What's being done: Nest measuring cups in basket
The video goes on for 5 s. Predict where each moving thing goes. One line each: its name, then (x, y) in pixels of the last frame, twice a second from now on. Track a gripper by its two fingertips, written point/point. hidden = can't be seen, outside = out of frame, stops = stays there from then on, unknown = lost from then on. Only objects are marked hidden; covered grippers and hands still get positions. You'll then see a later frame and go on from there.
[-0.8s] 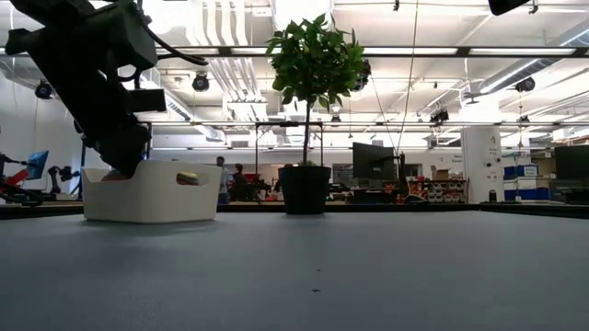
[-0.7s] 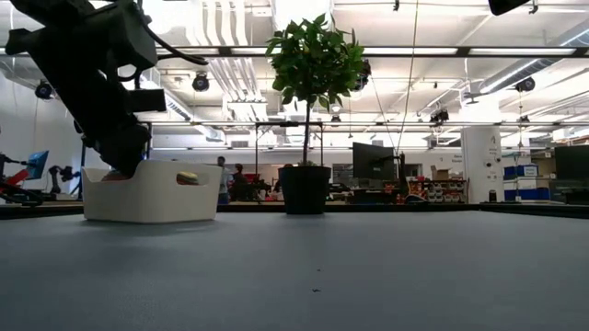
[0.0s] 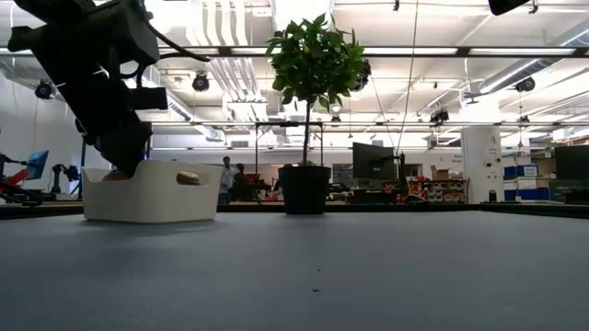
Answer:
robot's left gripper: (143, 180)/(148, 185) (140, 180)/(147, 188) (141, 170)/(147, 178) (166, 121)/(166, 125) (228, 15)/(225, 12) (205, 16)/(205, 16) (194, 38)/(194, 38) (190, 56)/(190, 56) (178, 71)/(178, 71) (181, 85)/(181, 85) (183, 101)/(183, 101)
robot's right gripper: outside outside outside outside outside outside outside/(483, 13) (508, 8)/(490, 18) (489, 75)/(475, 79) (480, 80)/(470, 88) (474, 79)/(467, 89)

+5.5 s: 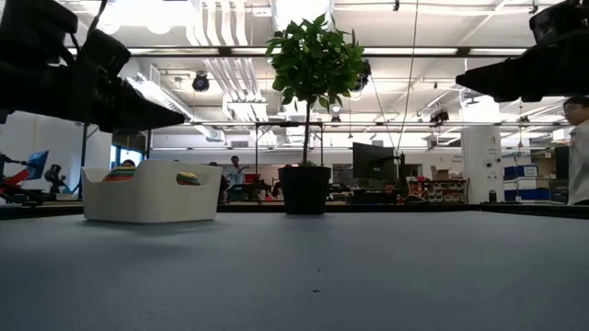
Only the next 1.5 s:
robot's left gripper: (184, 118)/(184, 118) (183, 142)/(183, 142) (181, 159)/(181, 159) (206, 128)/(206, 128)

